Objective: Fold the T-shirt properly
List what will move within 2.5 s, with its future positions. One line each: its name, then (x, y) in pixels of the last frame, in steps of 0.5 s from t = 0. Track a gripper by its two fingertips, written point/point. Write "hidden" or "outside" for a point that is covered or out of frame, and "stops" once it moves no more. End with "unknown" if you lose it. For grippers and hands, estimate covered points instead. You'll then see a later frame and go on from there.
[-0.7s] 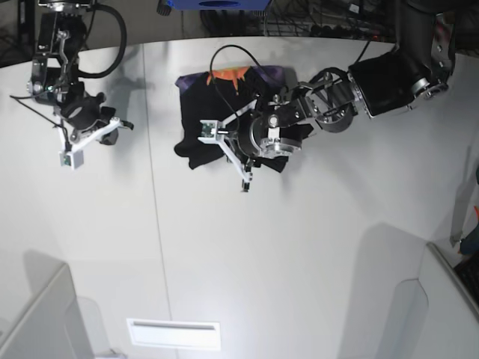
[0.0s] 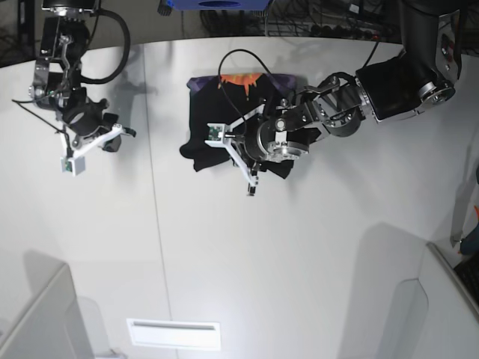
robot's left gripper: (235, 157)/(236, 151) (233, 196)/(236, 159) (323, 211)/(323, 211) (367, 30)/(367, 30) outside outside
robot's right gripper: (112, 154)/(112, 154) (113, 152)/(113, 152) (103, 119)/(103, 119) (89, 29)/(88, 30) outside outside

